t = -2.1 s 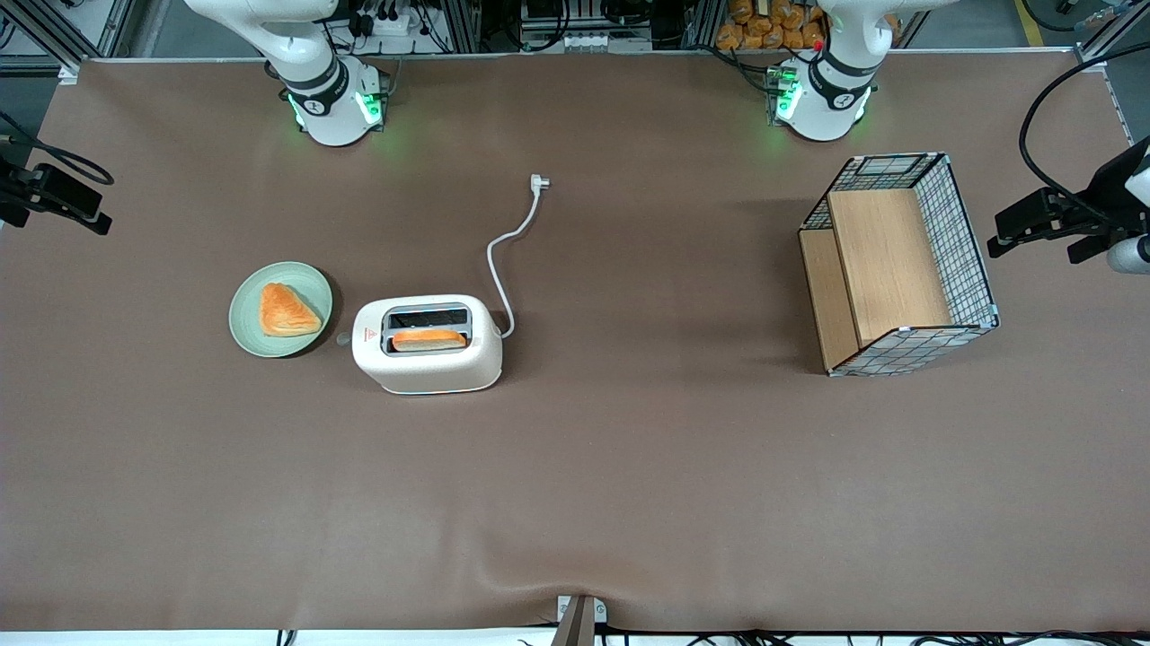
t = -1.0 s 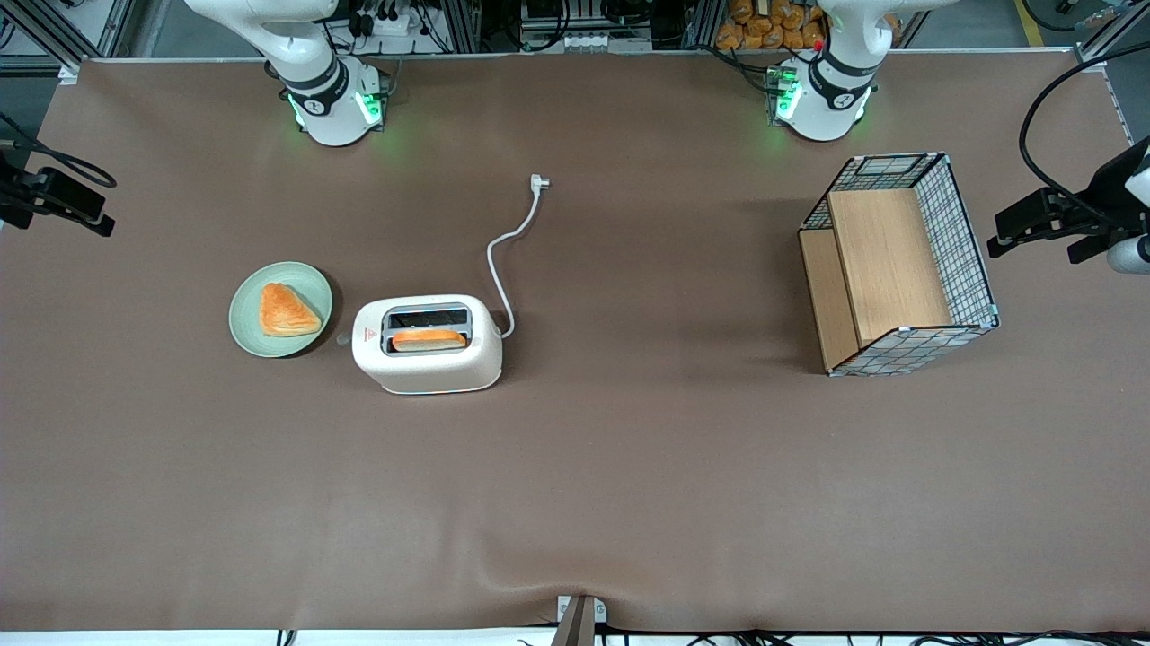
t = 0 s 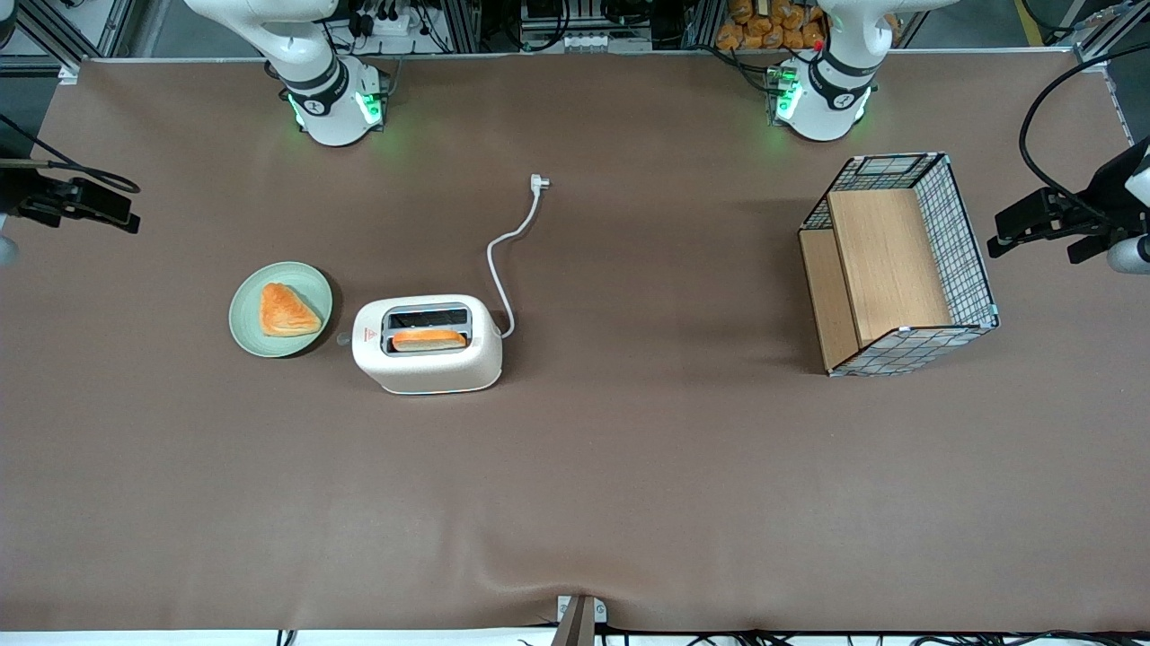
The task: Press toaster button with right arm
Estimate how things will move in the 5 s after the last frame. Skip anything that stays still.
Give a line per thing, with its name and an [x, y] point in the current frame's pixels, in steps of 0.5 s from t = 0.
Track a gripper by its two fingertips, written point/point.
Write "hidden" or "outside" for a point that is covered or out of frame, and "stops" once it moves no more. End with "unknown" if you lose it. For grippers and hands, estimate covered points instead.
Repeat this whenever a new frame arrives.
gripper: [63, 221]/[135, 225] [148, 242]/[177, 241] [225, 286]/[225, 285] [283, 317]/[283, 317] [309, 328]/[309, 328] [324, 331]/[325, 331] [330, 333]/[330, 333] [339, 334]/[339, 334] [341, 336]/[341, 336] [343, 339]/[343, 339] [346, 344]/[346, 344]

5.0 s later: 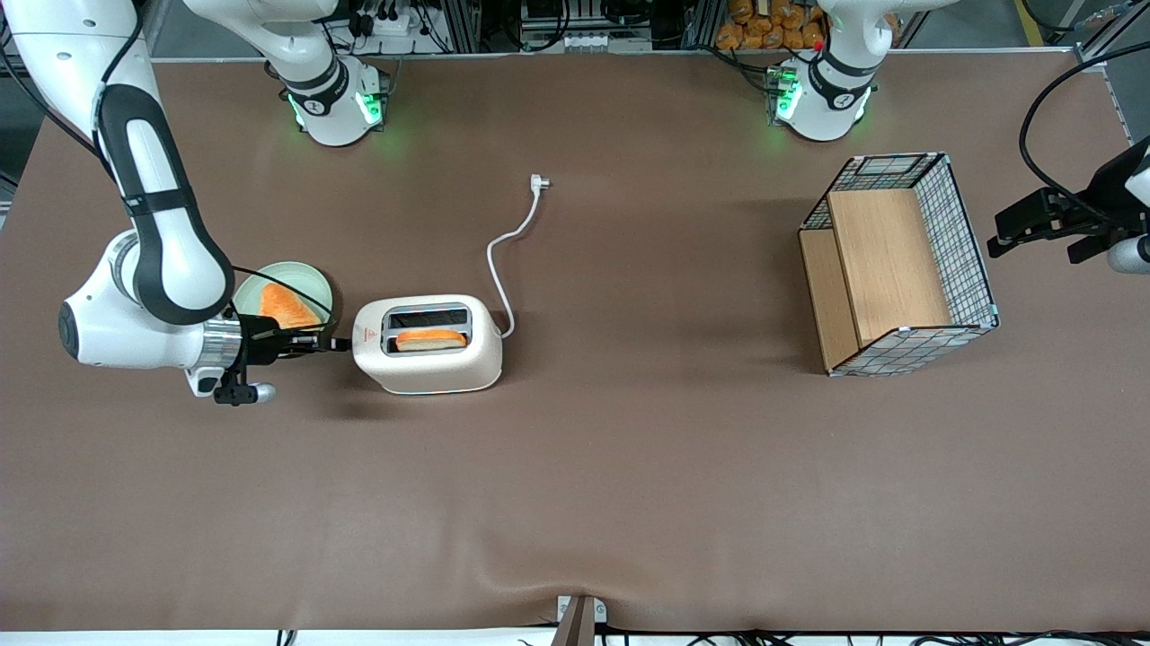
gripper: [346, 344]/[346, 344] [348, 346]/[348, 346] [351, 348]/[351, 348] [353, 351]/[353, 351] [353, 352]/[354, 352] [353, 352]/[354, 352] [353, 352]/[354, 352] [353, 352]/[354, 352] [350, 351]/[350, 351] [317, 358]/[327, 356] [247, 371]/[285, 360]

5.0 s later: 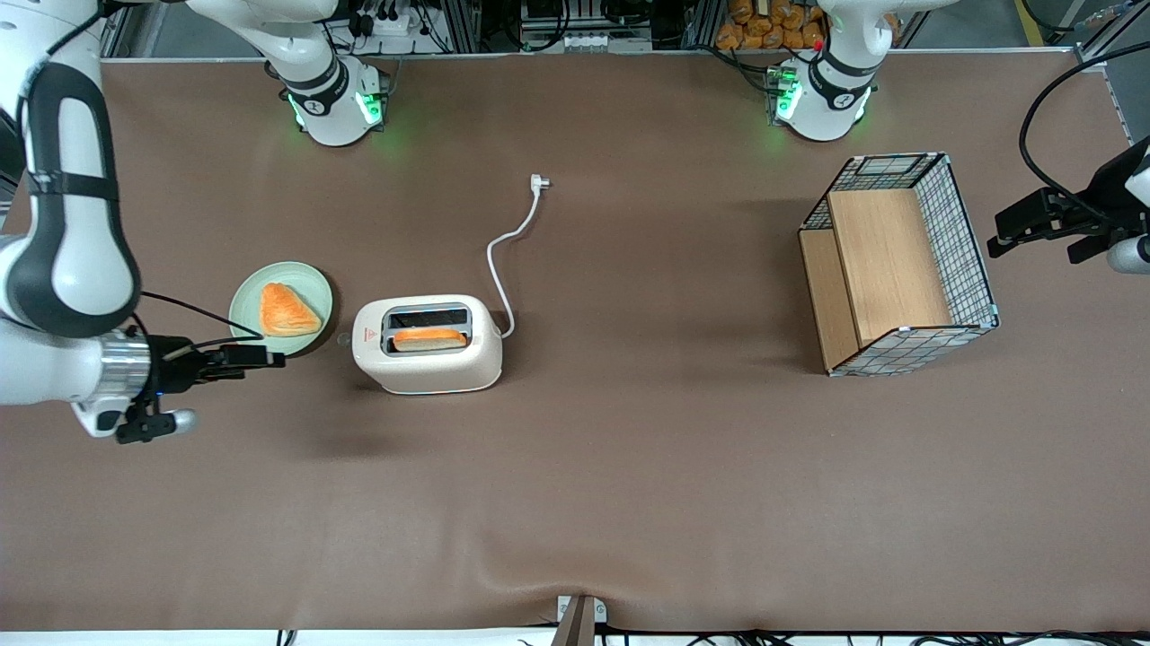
gripper: [247, 371]/[285, 360] [188, 367]/[232, 353] [122, 323]/[176, 324] [43, 249]/[111, 255] [61, 219]/[133, 225] [54, 218]/[127, 225] [39, 217]/[113, 225] [16, 219]/[95, 222] stops

